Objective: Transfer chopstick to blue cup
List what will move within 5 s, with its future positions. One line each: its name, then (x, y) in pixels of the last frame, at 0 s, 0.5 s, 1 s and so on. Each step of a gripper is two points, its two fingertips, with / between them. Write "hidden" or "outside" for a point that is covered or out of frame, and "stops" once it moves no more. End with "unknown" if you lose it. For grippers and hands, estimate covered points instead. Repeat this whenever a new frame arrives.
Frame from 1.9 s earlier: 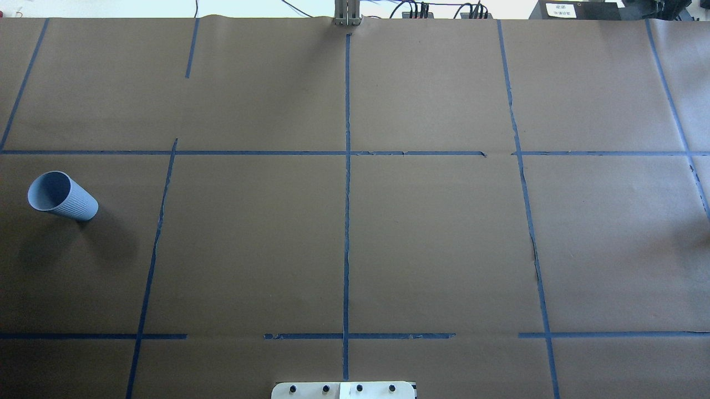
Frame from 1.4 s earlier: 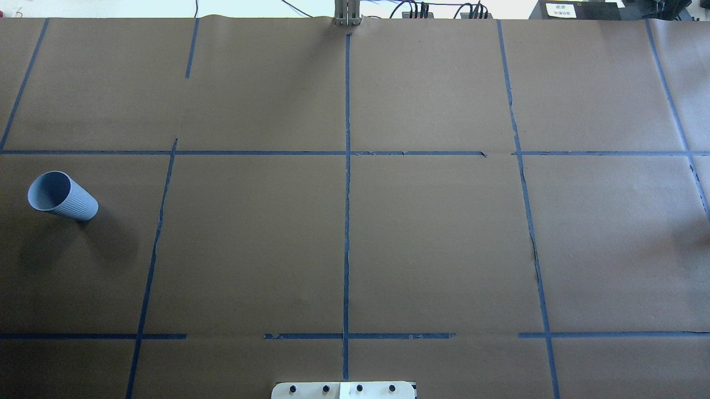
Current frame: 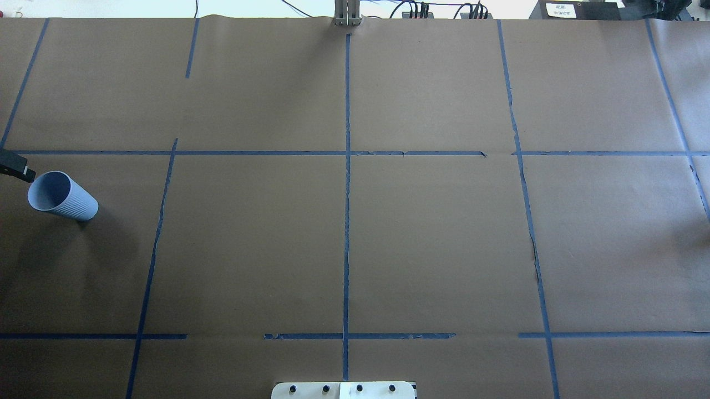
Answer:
blue cup: (63, 196) (63, 196) (63, 196) (63, 196) (73, 189) (144, 180) (224, 170) (319, 186) (343, 200) stops
robot's left gripper: outside/(29, 177) (1, 187)/(43, 188) (13, 193)/(53, 193) (31, 193)/(48, 192) (48, 188)/(50, 187) (106, 156)/(109, 156) (245, 179)/(248, 178) (311, 194)/(313, 193) (323, 206)/(325, 205) (306, 207)/(343, 195) (251, 180)/(299, 165)

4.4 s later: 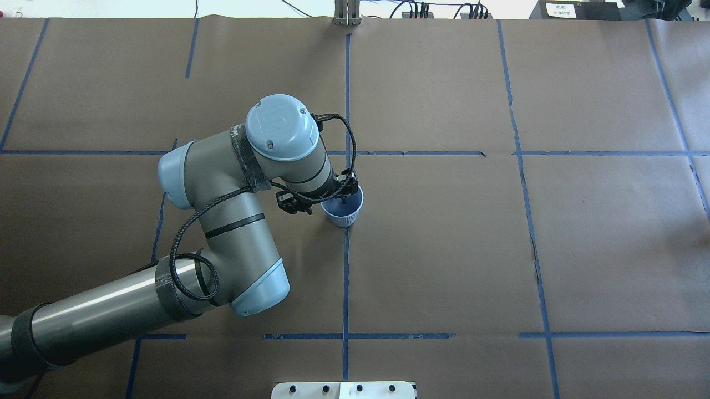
robot's left gripper: (310, 208)/(340, 199) (264, 184)/(311, 168) (212, 174)/(263, 158) (198, 179)/(250, 163) (197, 179)/(249, 163) (196, 178)/(249, 162) (195, 176)/(247, 159) (192, 171)/(245, 155) (170, 162)/(224, 147) (165, 160)/(219, 145) (160, 162)/(215, 147)

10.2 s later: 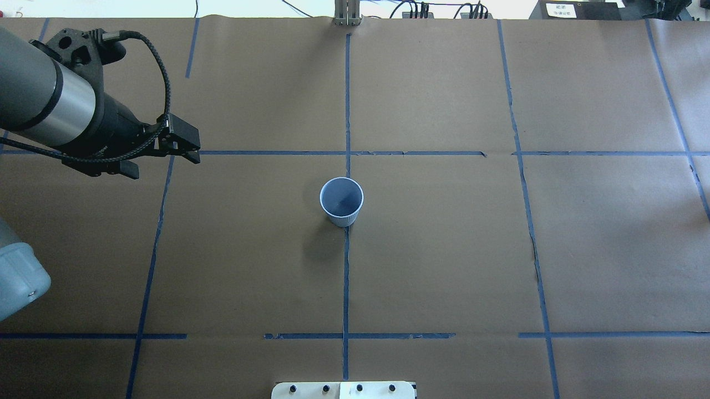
pink chopstick: hidden (614, 74) (473, 105) (384, 145) (342, 187) (334, 202) (328, 214) stops
robot's left gripper: (140, 171)/(195, 157) (89, 160)/(147, 152) (10, 152)/(70, 151) outside/(22, 151) outside/(15, 152) outside/(15, 153) outside/(15, 154) outside outside outside outside
robot's right gripper: outside (602, 85)/(606, 89) (461, 115)/(465, 118) (361, 159)/(365, 162) (322, 195)/(327, 197) (311, 199)/(316, 201) (297, 184)/(333, 202) (384, 141)/(434, 168) (521, 116)/(569, 127) (654, 137)/(701, 132) (709, 143)/outside

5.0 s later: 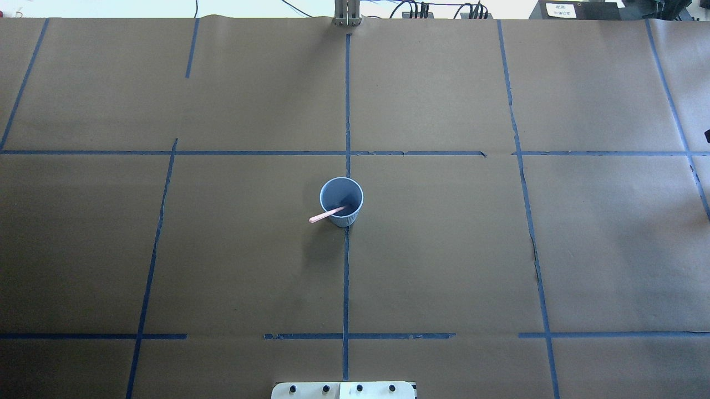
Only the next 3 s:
robot's right gripper: (706, 142)/outside outside outside outside outside outside outside

